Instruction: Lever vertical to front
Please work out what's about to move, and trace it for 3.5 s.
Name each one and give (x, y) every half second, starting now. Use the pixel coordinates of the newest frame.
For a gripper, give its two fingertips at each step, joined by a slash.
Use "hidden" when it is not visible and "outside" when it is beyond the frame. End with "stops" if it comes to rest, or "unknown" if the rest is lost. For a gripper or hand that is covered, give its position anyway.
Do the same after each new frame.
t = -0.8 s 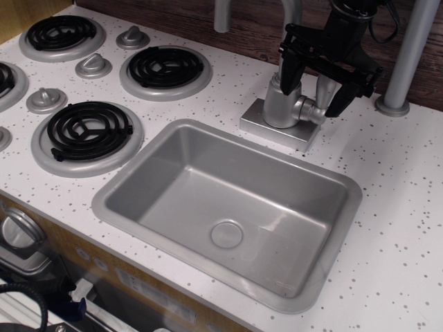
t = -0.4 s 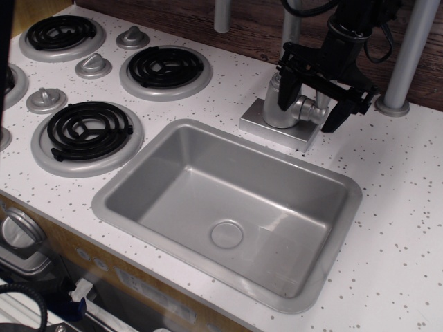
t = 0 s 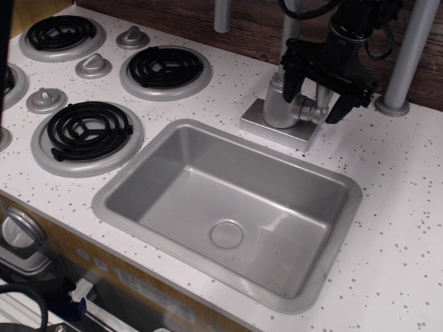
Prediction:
silver faucet lever: (323, 98) (323, 98) (323, 98) (318, 105) (311, 121) (310, 124) stops
black robot gripper: (287, 102)/(329, 123) (299, 92)/(331, 110) (308, 87)/(332, 100) (298, 108)/(324, 118) (290, 138)/(313, 146) (289, 143)/(312, 151) (287, 147)/(309, 156) (286, 147)/(310, 156)

